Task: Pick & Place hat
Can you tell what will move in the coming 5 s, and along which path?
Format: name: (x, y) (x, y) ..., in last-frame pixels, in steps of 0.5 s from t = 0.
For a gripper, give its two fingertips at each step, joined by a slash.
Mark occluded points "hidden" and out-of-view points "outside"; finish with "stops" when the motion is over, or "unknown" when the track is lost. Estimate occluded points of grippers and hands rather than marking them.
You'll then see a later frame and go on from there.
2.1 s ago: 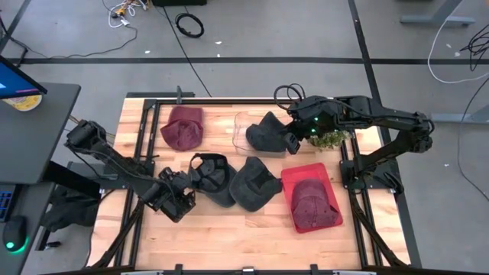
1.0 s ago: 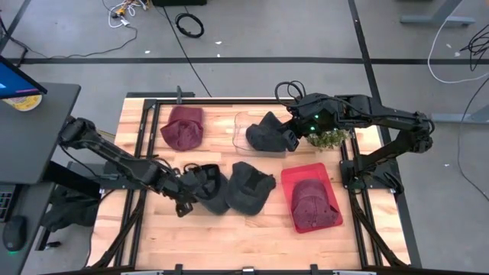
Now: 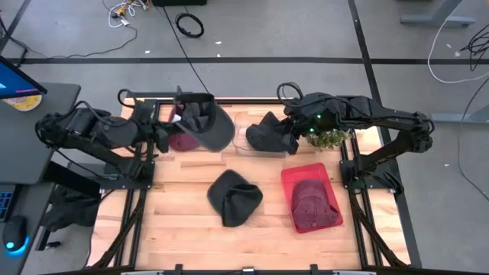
dark gray baseball cap: (205, 121) (211, 107) (219, 111) (224, 123) (224, 136) (228, 140) (231, 143) (248, 121) (265, 99) (261, 120) (261, 133)
robot's left gripper: (181, 125)/(181, 126) (187, 115)/(187, 116) (197, 118)/(197, 118) (202, 128)/(203, 128) (203, 146)/(203, 146) (202, 155)/(201, 155) (203, 132)/(200, 144) (202, 125)/(198, 145) (195, 114)/(197, 132) (195, 117)/(197, 135) (195, 118)/(197, 137)
robot's right gripper: (272, 130)/(273, 128) (258, 130)/(258, 122) (247, 139)/(247, 115) (241, 129)/(242, 120) (242, 141)/(241, 141) (244, 146)/(244, 146) (259, 145)/(258, 145) (281, 127)/(281, 127) (283, 105)/(283, 105) (274, 120)/(274, 120) (271, 132)/(271, 132)

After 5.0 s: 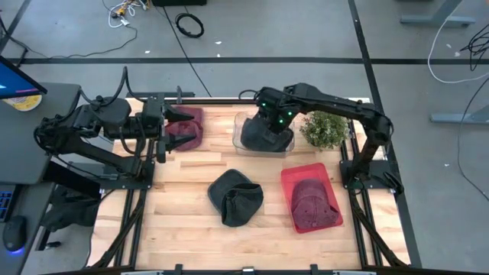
robot's left gripper: (195, 118)/(197, 137) (195, 119)/(197, 137) (195, 119)/(197, 137) (194, 121)/(196, 139) (194, 121)/(196, 139) (191, 128)/(194, 142) (199, 146)/(208, 154) (201, 172)/(215, 176) (201, 191)/(217, 193) (201, 203)/(216, 203) (208, 205)/(221, 202)
robot's right gripper: (271, 132)/(271, 132) (268, 133)/(268, 133) (266, 133)/(266, 132) (264, 132)/(266, 130) (267, 129)/(273, 121) (286, 126)/(289, 122) (282, 145)/(284, 142) (280, 156)/(282, 152) (282, 166)/(283, 161) stops

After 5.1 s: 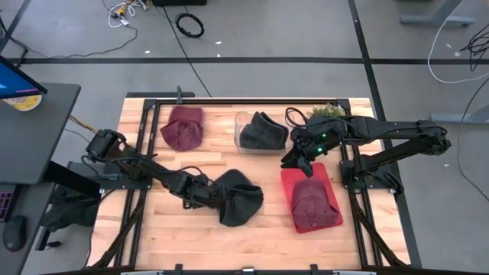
dark gray baseball cap: (237, 198) (237, 197) (238, 192) (239, 165) (237, 135) (228, 123) (219, 112) (220, 110) (223, 102) (228, 95) (242, 99)
robot's left gripper: (208, 203)/(221, 200) (214, 190)/(223, 190) (220, 183)/(221, 183) (219, 162)/(219, 162) (216, 129)/(217, 129) (208, 104)/(208, 105) (222, 113)/(222, 113) (226, 115)/(226, 116) (228, 116)/(229, 117) (231, 128)/(237, 136) (208, 115)/(219, 123)
robot's right gripper: (281, 167)/(282, 162) (278, 165)/(278, 160) (278, 165)/(278, 160) (275, 163)/(275, 158) (268, 147)/(268, 145) (264, 118)/(263, 120) (250, 107)/(247, 118) (246, 99)/(245, 110) (246, 102)/(246, 103) (250, 97)/(250, 97) (264, 110)/(264, 110)

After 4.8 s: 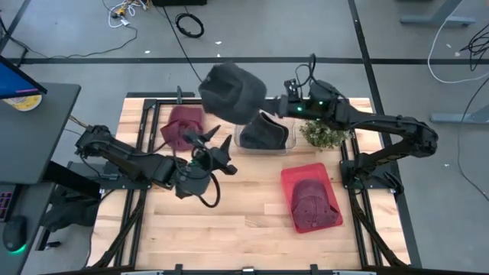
dark gray baseball cap: (233, 93) (256, 108) (261, 117) (261, 127) (259, 133) stops
robot's left gripper: (220, 124)/(230, 133) (193, 102)/(205, 109) (198, 100)/(208, 106) (198, 100)/(208, 106) (202, 108)/(212, 115) (204, 110)/(213, 117) (206, 112)/(214, 119) (206, 113)/(214, 120) (205, 113)/(214, 120) (201, 116)/(210, 121) (177, 123)/(186, 124)
robot's right gripper: (253, 103)/(253, 103) (283, 120)/(283, 120) (290, 124)/(290, 124) (278, 129)/(278, 128) (276, 132)/(276, 132) (275, 134)/(275, 134) (274, 139)/(274, 139) (269, 138)/(270, 136) (273, 138)/(277, 128) (289, 127)/(292, 123) (282, 125)/(283, 123)

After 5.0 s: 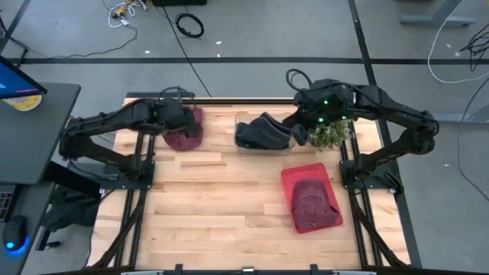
maroon baseball cap: (183, 128) (183, 128) (183, 128) (183, 128) (182, 128) (182, 124) (183, 118) (184, 108) (187, 82) (199, 71) (226, 86)
robot's left gripper: (177, 123)/(186, 124) (168, 117)/(182, 119) (165, 113)/(179, 118) (165, 109)/(178, 113) (162, 126)/(174, 130) (168, 131)/(180, 134) (174, 133)/(175, 133) (172, 118)/(172, 118) (172, 100)/(172, 100) (183, 80)/(183, 81) (207, 91)/(208, 91)
robot's right gripper: (282, 125)/(283, 123) (271, 146)/(273, 139) (267, 156)/(269, 149) (267, 160)/(269, 153) (264, 158)/(267, 151) (262, 156)/(264, 150) (261, 154)/(264, 148) (261, 154)/(264, 148) (261, 153)/(264, 147) (261, 151)/(264, 146) (276, 154)/(277, 150)

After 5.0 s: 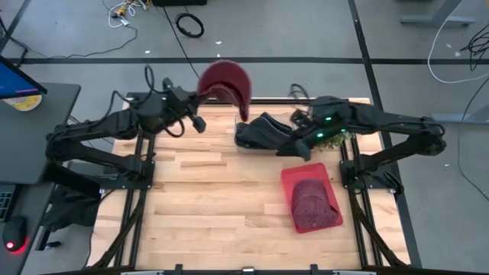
maroon baseball cap: (226, 86) (250, 101) (266, 119) (261, 101) (257, 92) (260, 91) (274, 91) (284, 92) (287, 100) (288, 133) (279, 154)
robot's left gripper: (207, 91)/(208, 91) (233, 103)/(234, 103) (251, 121)/(252, 121) (242, 108)/(243, 109) (241, 103)/(241, 103) (243, 104)/(244, 105) (245, 108)/(246, 109) (247, 111)/(251, 116) (246, 108)/(258, 127) (241, 99)/(252, 114) (248, 122)/(254, 129)
robot's right gripper: (276, 154)/(277, 150) (318, 137)/(319, 133) (321, 124)/(320, 119) (290, 122)/(291, 114) (278, 113)/(281, 104) (275, 106)/(276, 104) (292, 99)/(292, 99) (304, 95)/(304, 95) (305, 103)/(305, 103) (307, 127)/(307, 127) (296, 143)/(296, 143)

